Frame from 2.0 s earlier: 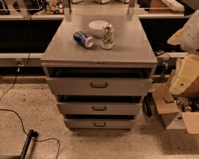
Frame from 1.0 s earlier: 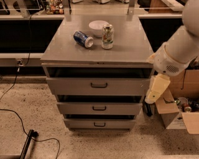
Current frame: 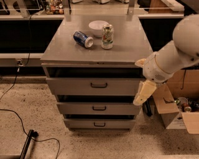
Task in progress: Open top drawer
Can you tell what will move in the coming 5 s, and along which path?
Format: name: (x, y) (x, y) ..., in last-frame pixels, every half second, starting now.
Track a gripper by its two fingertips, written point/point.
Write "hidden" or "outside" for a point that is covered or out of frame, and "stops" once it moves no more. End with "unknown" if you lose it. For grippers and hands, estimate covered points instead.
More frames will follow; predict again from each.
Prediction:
robot gripper with yellow fingers: (136, 64)/(136, 104) (126, 62)/(126, 102) (115, 62)/(117, 100) (110, 67)/(113, 103) (104, 72)/(109, 106) (106, 75)/(110, 108) (110, 76)/(113, 108) (116, 75)/(116, 106) (119, 73)/(118, 103) stops

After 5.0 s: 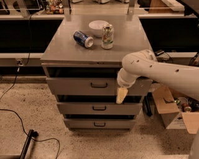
robot gripper with yellow fingers: (118, 73)/(119, 102) (117, 74)/(118, 101) (114, 78)/(117, 102) (113, 81)/(119, 107) (113, 82)/(122, 116) (109, 76)/(119, 113) (108, 74)/(118, 111) (111, 75)/(119, 109) (115, 77)/(121, 107) (118, 79)/(122, 105) (119, 83)/(122, 100)

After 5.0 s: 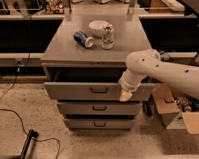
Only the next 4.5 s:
gray top drawer with black handle: (99, 87) (99, 92) (99, 98) (99, 99) (99, 99) (99, 99) (99, 99) (99, 100) (99, 101) (99, 102)
robot gripper with yellow fingers: (119, 83)/(122, 100) (119, 91)/(121, 100) (116, 97)/(118, 104) (113, 84)/(120, 109) (114, 85)/(119, 99) (116, 90)/(118, 93) (115, 96)/(117, 98) (114, 102)/(115, 105) (111, 106)/(113, 109) (109, 109)/(111, 111)

